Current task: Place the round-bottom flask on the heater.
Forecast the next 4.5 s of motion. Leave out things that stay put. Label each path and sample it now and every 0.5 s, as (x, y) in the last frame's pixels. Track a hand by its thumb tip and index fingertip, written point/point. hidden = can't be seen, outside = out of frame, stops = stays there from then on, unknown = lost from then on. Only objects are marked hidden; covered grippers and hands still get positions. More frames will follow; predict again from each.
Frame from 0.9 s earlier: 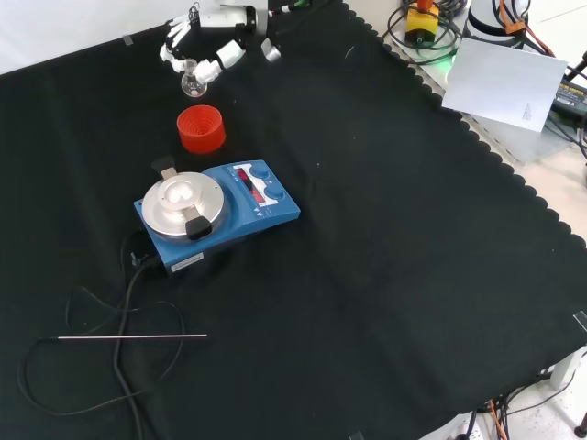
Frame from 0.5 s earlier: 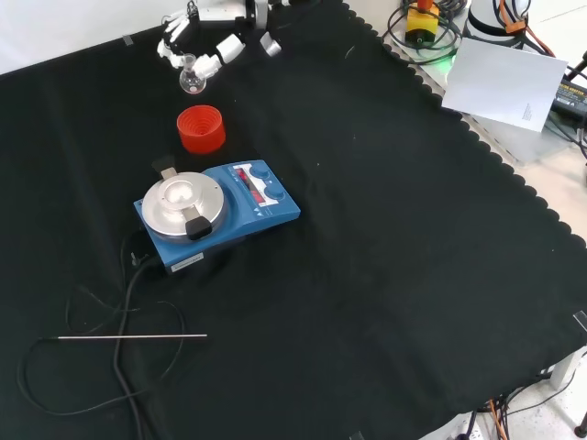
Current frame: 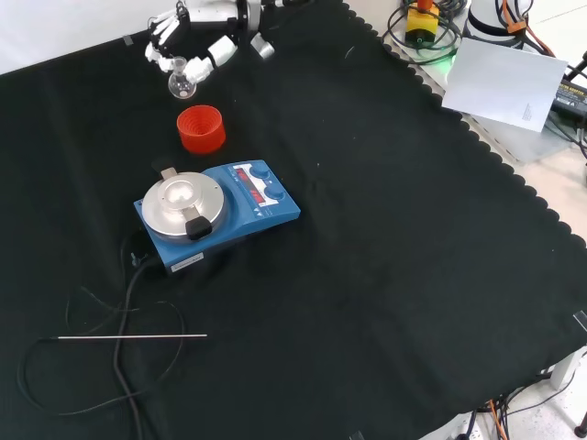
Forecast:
glass round-bottom flask: (182, 80) (177, 106) (176, 132) (175, 157) (176, 170) (177, 180) (178, 186) stops
white robot hand: (185, 72)/(171, 66) (182, 99)/(166, 93) (182, 124)/(165, 118) (182, 149)/(163, 144) (182, 161)/(164, 157) (183, 170)/(165, 167) (184, 176)/(166, 174) (184, 180)/(165, 178) (181, 176)/(161, 172) (182, 171)/(161, 166)

